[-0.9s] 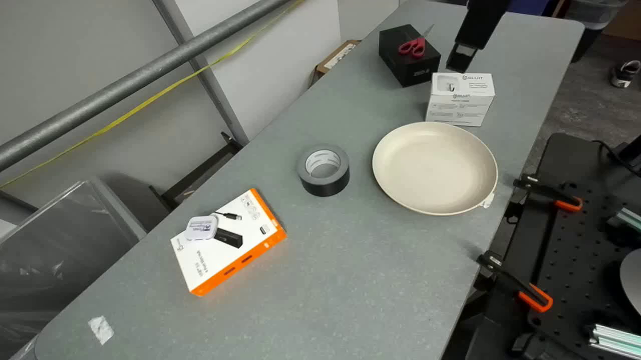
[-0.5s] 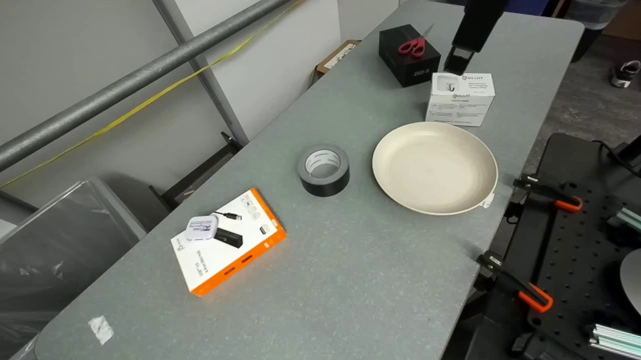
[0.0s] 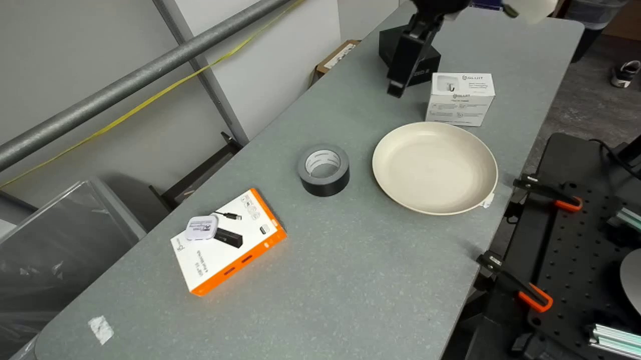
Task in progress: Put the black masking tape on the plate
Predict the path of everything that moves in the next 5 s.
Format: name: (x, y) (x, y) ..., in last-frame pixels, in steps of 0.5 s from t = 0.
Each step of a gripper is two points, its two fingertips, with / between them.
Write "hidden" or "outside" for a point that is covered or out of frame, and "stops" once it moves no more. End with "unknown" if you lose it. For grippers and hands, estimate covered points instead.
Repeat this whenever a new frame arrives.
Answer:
black tape roll: (324, 170) (324, 170) (324, 170) (323, 170) (320, 164) (317, 158) (320, 148) (386, 137) (428, 149) (425, 160) (425, 163)
black robot gripper: (395, 95)/(420, 63) (368, 108)/(392, 76) (361, 115)/(384, 84) (340, 145)/(362, 117) (335, 143)/(351, 123) (329, 141)/(340, 128) (330, 136)/(337, 128) (396, 125)/(403, 117) (437, 136)/(445, 128) (434, 147)/(442, 139) (437, 150)/(458, 131)

